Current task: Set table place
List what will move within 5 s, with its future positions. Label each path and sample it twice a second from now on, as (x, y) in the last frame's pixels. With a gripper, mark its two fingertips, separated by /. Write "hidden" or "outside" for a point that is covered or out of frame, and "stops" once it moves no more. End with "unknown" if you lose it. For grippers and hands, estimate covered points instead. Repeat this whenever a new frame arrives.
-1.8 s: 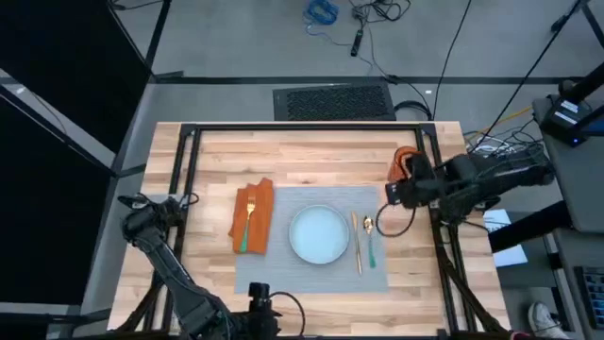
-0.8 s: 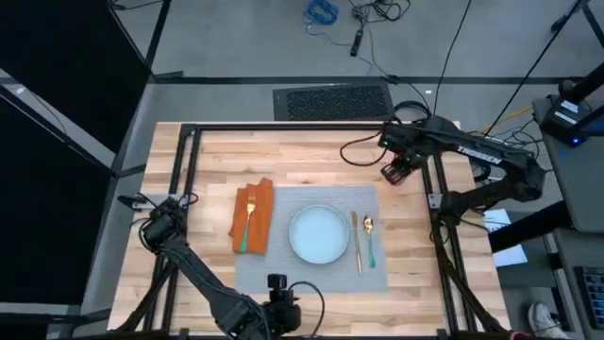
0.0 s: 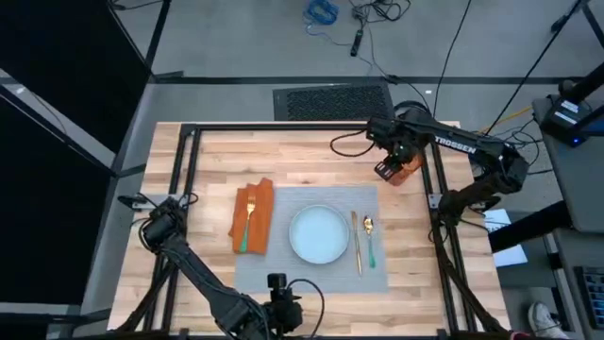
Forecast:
orange translucent cup: (405, 166) (406, 165) (404, 163) (399, 166) (373, 176) (369, 180) (363, 184) (358, 187) (356, 189) stops
right gripper: (399, 151)/(401, 164) (401, 152)/(403, 160) (398, 152)/(401, 159) (394, 156)/(397, 162) (368, 166)/(371, 173) (363, 172)/(366, 178) (357, 175)/(361, 181) (353, 177)/(357, 183) (351, 178)/(355, 183) stops

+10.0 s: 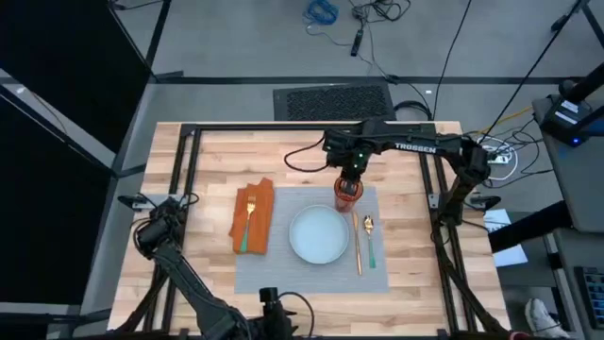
orange translucent cup: (348, 194) (346, 193) (349, 184) stops
left gripper: (272, 330)/(284, 330) (272, 330)/(284, 330) (271, 329)/(283, 329) (272, 327)/(284, 327) (274, 325)/(286, 325) (273, 319)/(286, 319) (264, 286)/(278, 284) (236, 232)/(249, 234) (208, 179)/(220, 184) (198, 155)/(207, 163) (212, 178)/(219, 186)
right gripper: (343, 178)/(346, 186) (343, 178)/(346, 183) (347, 168)/(350, 174) (349, 162)/(352, 169) (351, 159)/(354, 171) (360, 148)/(361, 162) (375, 135)/(377, 149) (379, 141)/(379, 154) (383, 146)/(381, 158) (382, 154)/(379, 165) (374, 166)/(372, 177)

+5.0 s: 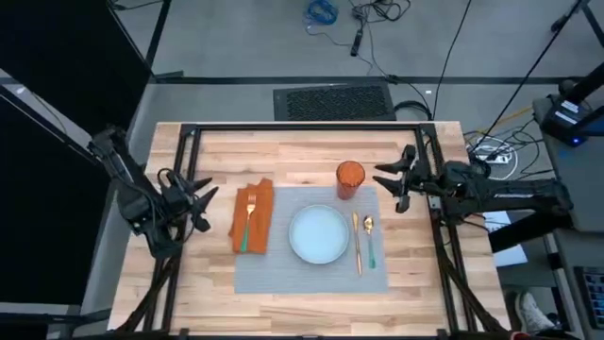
orange translucent cup: (350, 180) (350, 180) (350, 180) (350, 180) (350, 180) (350, 180) (350, 180) (348, 180) (346, 180) (344, 175) (342, 169)
left gripper: (212, 178)/(219, 186) (211, 170)/(220, 177) (204, 156)/(213, 160) (197, 150)/(208, 150) (224, 157)/(233, 160) (258, 167)/(261, 176) (259, 163)/(261, 172) (264, 174)/(266, 183) (269, 182)/(271, 192) (269, 179)/(270, 189) (266, 168)/(267, 177)
right gripper: (374, 166)/(372, 177) (375, 165)/(371, 173) (378, 154)/(373, 161) (374, 152)/(368, 160) (368, 156)/(365, 164) (365, 163)/(362, 171) (363, 167)/(361, 175) (356, 175)/(356, 184) (351, 180)/(351, 190) (352, 172)/(352, 182) (367, 157)/(364, 166)

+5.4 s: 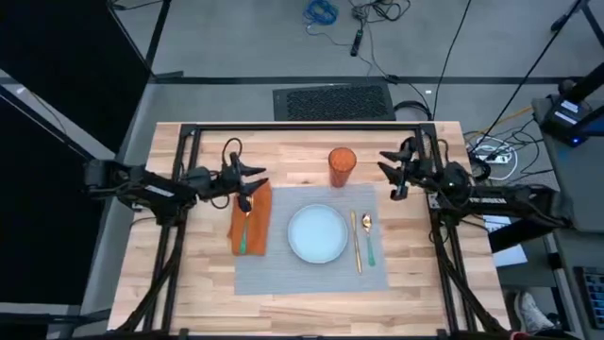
left gripper: (267, 169)/(269, 178) (242, 148)/(245, 159) (250, 152)/(255, 161) (246, 159)/(251, 167) (242, 167)/(247, 173) (238, 171)/(241, 176) (235, 168)/(239, 173) (235, 168)/(239, 173) (234, 167)/(238, 171) (230, 162)/(233, 166) (226, 159)/(229, 163)
right gripper: (379, 152)/(377, 162) (402, 148)/(399, 159) (395, 148)/(393, 159) (387, 157)/(383, 166) (381, 162)/(376, 170) (381, 162)/(376, 170) (383, 160)/(378, 167) (383, 159)/(378, 166) (382, 161)/(378, 169) (382, 163)/(378, 172) (387, 160)/(383, 169)

